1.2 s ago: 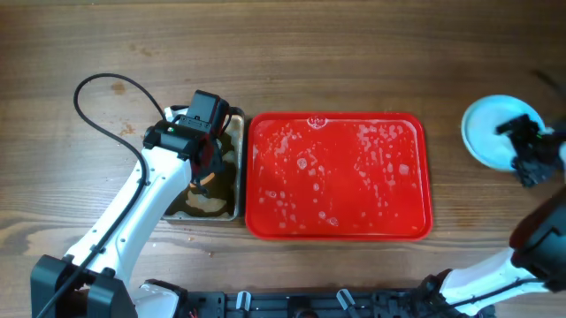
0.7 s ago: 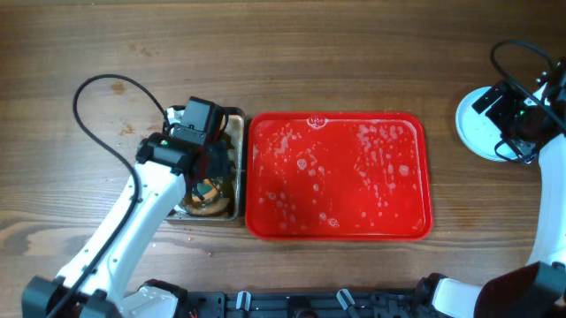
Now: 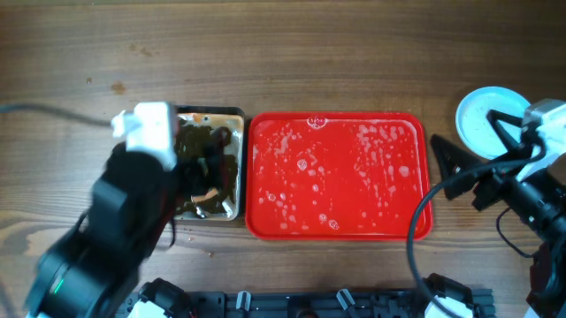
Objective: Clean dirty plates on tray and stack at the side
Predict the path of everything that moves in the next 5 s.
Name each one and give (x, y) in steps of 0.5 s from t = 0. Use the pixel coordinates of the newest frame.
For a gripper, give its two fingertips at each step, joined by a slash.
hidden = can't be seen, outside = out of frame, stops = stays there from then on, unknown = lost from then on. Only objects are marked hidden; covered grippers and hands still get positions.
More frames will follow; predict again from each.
robot's left gripper: (160, 134)/(217, 133) (81, 209)/(143, 215) (82, 215)/(144, 219) (87, 230)/(149, 233) stops
robot's right gripper: (433, 138)/(486, 113) (435, 135)/(490, 106) (439, 116)/(488, 99) (441, 114)/(489, 98) (441, 114)/(489, 99) (437, 110)/(479, 94) (431, 119)/(480, 95) (428, 167)/(504, 124) (396, 182)/(451, 154) (412, 156)/(453, 154) (394, 164)/(439, 160)

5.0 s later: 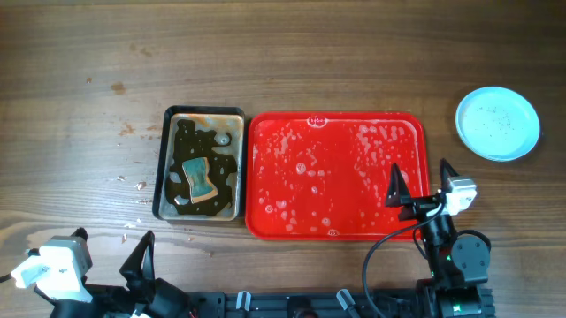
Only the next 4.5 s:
robot's left gripper: (87, 230)/(149, 233) (87, 230)/(149, 233) (87, 230)/(149, 233) (1, 229)/(66, 196) (86, 180)/(138, 169) (119, 166)/(161, 157) (118, 159)/(160, 155) (140, 175)/(177, 164) stops

